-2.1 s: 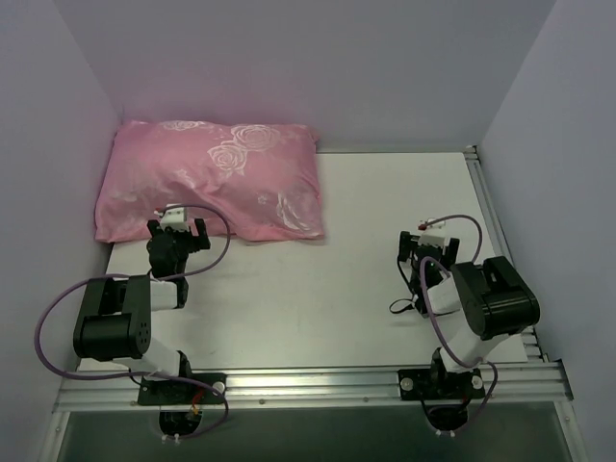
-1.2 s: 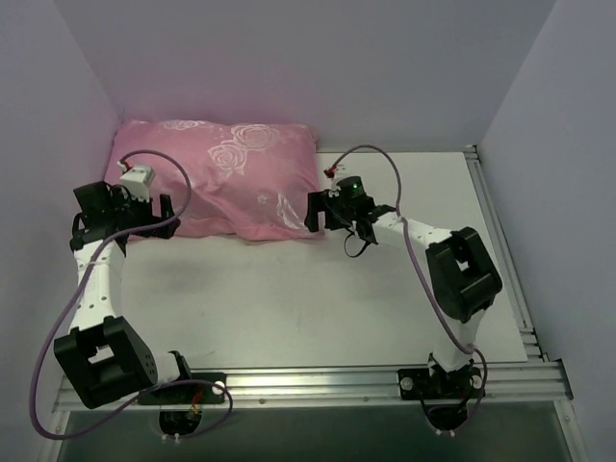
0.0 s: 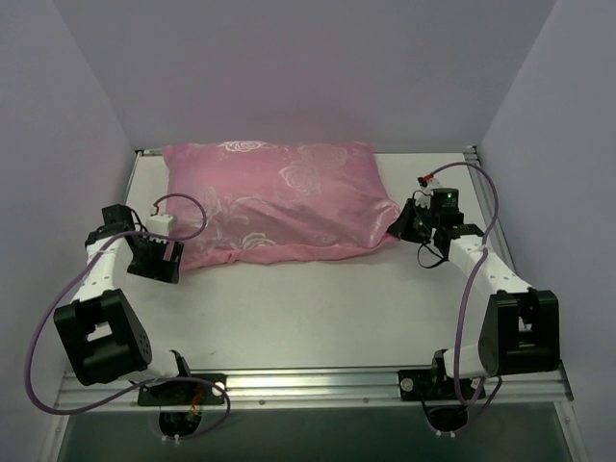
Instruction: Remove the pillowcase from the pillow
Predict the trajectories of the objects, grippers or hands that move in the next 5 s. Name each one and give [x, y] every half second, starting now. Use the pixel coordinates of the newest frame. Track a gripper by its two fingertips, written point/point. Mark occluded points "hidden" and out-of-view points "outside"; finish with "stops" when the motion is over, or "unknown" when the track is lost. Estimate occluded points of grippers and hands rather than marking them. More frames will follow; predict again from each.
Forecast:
pink pillowcase: [276, 203] [276, 202] [301, 237] [327, 276] [285, 237] [283, 242] [279, 239] [271, 228] [264, 234] stops
robot's left gripper: [149, 274]/[178, 281] [177, 258]/[177, 258] [138, 208]/[138, 208] [128, 201]/[128, 201] [156, 223]/[185, 221] [171, 230]/[200, 234] [183, 243]/[208, 254] [255, 279]/[259, 307] [261, 231]/[274, 259] [273, 213]/[289, 236] [273, 213]/[273, 213]
robot's right gripper: [390, 229]/[390, 229] [391, 226]/[391, 226] [419, 161]/[419, 161] [451, 139]/[452, 139] [385, 177]/[413, 188] [372, 231]/[405, 238] [351, 235]/[378, 243] [272, 159]/[294, 163] [317, 143]/[346, 147] [302, 234]/[329, 236] [314, 250]/[319, 251]

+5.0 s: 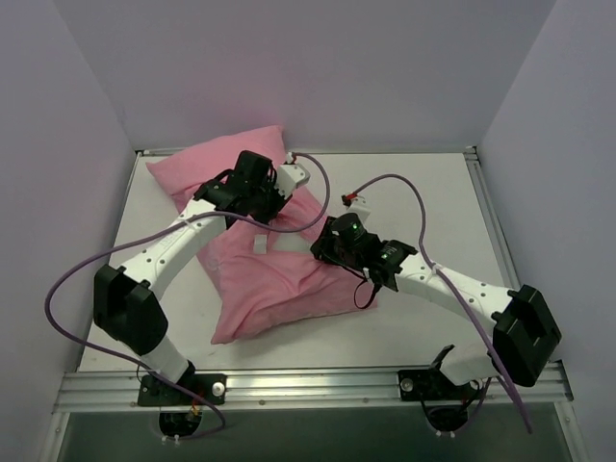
pink pillowcase: [262, 234] [252, 231] [252, 231] [252, 231] [253, 231] [249, 229] [242, 225] [239, 216] [241, 207] [238, 207] [229, 207]
white pillow: [263, 235] [256, 231] [256, 231] [256, 231] [256, 231] [254, 229] [250, 224] [250, 214] [252, 204] [250, 202] [246, 200]
robot's left gripper: [275, 214]/[275, 214] [246, 196]/[246, 196] [272, 195]/[290, 222] [320, 242]/[325, 267] [316, 250]/[317, 270] [302, 245]/[302, 245] [278, 214]/[278, 214] [281, 190]/[281, 190] [309, 172]/[309, 172] [310, 171]/[310, 171] [292, 152]/[292, 153]
robot's right gripper: [312, 248]/[318, 249] [342, 271]/[342, 271] [335, 285]/[335, 285] [333, 284]/[333, 284] [336, 283]/[336, 283] [356, 280]/[356, 280] [346, 277]/[346, 277] [335, 228]/[355, 231] [313, 212]/[336, 209] [306, 211]/[310, 211] [314, 262]/[314, 262]

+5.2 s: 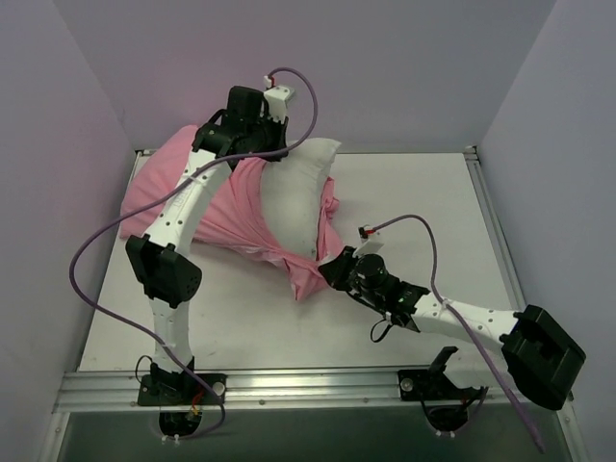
pink pillowcase: [224, 207] [214, 207] [211, 209] [209, 207] [205, 203] [203, 206] [202, 206] [205, 210] [209, 212] [215, 204] [210, 200]
white pillow: [244, 199] [234, 198] [229, 202] [227, 202] [224, 199] [224, 205] [226, 207] [233, 208] [239, 209] [240, 196] [241, 193]
robot's left gripper: [285, 150]/[285, 150] [269, 143]/[269, 143] [275, 150]/[275, 150] [274, 151]/[274, 151] [272, 151]/[273, 151] [251, 163]/[277, 179] [229, 209]/[244, 219] [215, 218]/[217, 219] [215, 231]/[225, 240] [210, 209]/[233, 230] [195, 225]/[224, 240]
robot's right gripper: [320, 269]/[320, 269] [315, 260]/[321, 260] [313, 223]/[341, 218] [269, 238]/[294, 233] [265, 229]/[266, 229] [272, 238]/[273, 238] [273, 239]/[274, 239] [291, 231]/[292, 231] [297, 238]/[298, 238] [286, 201]/[287, 201] [280, 190]/[281, 191]

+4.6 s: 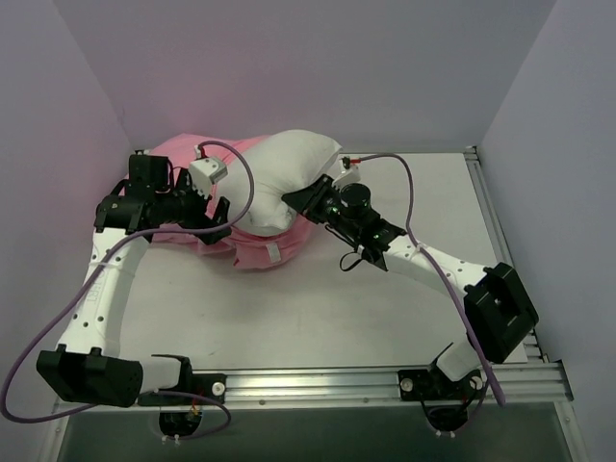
pink pillowcase: [217, 201] [207, 200] [197, 199] [221, 202] [228, 206] [222, 208] [219, 207] [218, 207] [217, 207] [214, 206] [212, 206]
white pillow: [241, 191] [241, 193] [241, 196] [262, 217] [268, 230] [263, 237] stops
robot's left gripper: [206, 211]/[231, 231] [198, 222]/[223, 233] [198, 230]/[198, 230] [199, 232]/[199, 232] [188, 243]/[206, 254] [270, 178]/[287, 205] [313, 196]/[320, 207] [309, 194]/[320, 208] [329, 196]/[341, 213] [326, 204]/[334, 216] [313, 194]/[322, 204]
robot's right gripper: [284, 196]/[285, 196] [279, 191]/[280, 191] [299, 205]/[300, 206] [327, 257]/[328, 258] [330, 283]/[331, 283] [319, 296]/[320, 296] stops

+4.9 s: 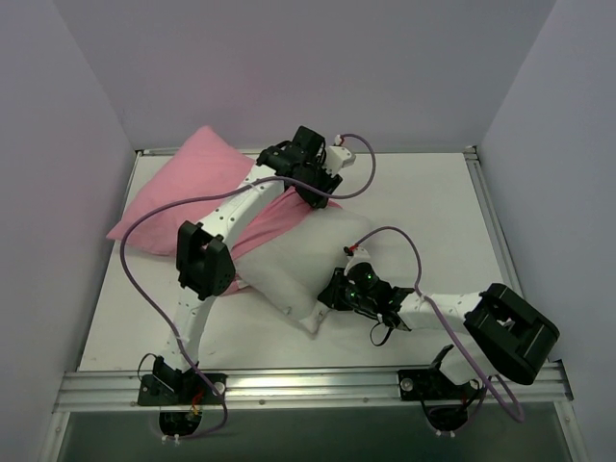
pink pillowcase: [213, 206] [203, 211] [169, 239] [173, 241] [177, 243] [185, 246] [195, 251] [199, 248] stops
white pillow: [262, 238] [257, 239] [236, 248] [236, 251] [236, 254] [243, 253] [253, 253] [260, 250] stops
robot's left gripper: [316, 195]/[325, 206] [306, 197]/[306, 197] [233, 179]/[233, 179] [255, 187]/[255, 187] [262, 192]/[262, 192] [259, 189]/[259, 189] [212, 189]/[214, 190] [218, 159]/[241, 170] [115, 229]/[147, 237] [102, 303]/[127, 306] [122, 292]/[122, 292]
robot's right gripper: [320, 299]/[321, 299] [320, 298]/[321, 298] [316, 295]/[318, 295] [342, 233]/[365, 233] [293, 232]/[293, 232] [304, 247]/[304, 247] [332, 234]/[332, 234] [341, 238]/[341, 238] stops

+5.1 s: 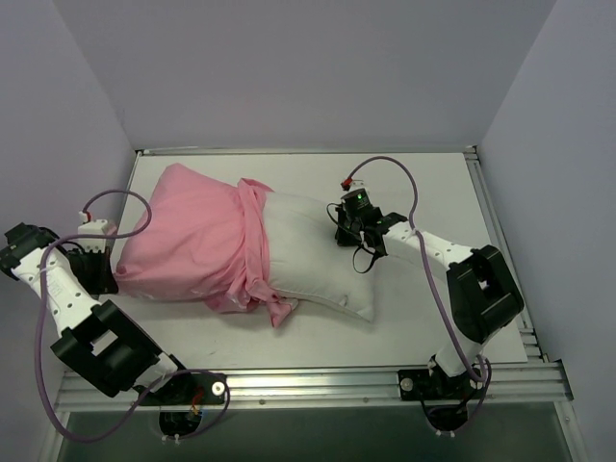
pink pillowcase: [201, 244] [189, 243] [180, 226] [182, 248] [180, 252] [184, 252] [221, 216] [221, 178] [165, 163] [159, 217] [185, 227]
white pillow: [260, 250] [263, 248] [268, 241] [255, 247] [252, 247] [255, 247] [296, 227] [361, 204] [409, 191] [401, 195] [393, 196]
robot's left gripper: [117, 290]/[117, 290] [40, 249]/[40, 249] outside [104, 217]/[104, 217] [109, 218]/[109, 218] [114, 216]/[114, 216] [86, 155]/[86, 155] [20, 120]/[20, 120] outside [152, 145]/[153, 145] [195, 197]/[222, 211]
robot's right gripper: [338, 238]/[338, 238] [339, 236]/[339, 236] [360, 230]/[360, 230] [363, 226]/[363, 226] [295, 191]/[314, 184] [274, 244]/[292, 234] [335, 219]/[336, 219] [385, 211]/[385, 211] [451, 212]/[451, 212] [437, 206]/[438, 206] [410, 198]/[440, 206]

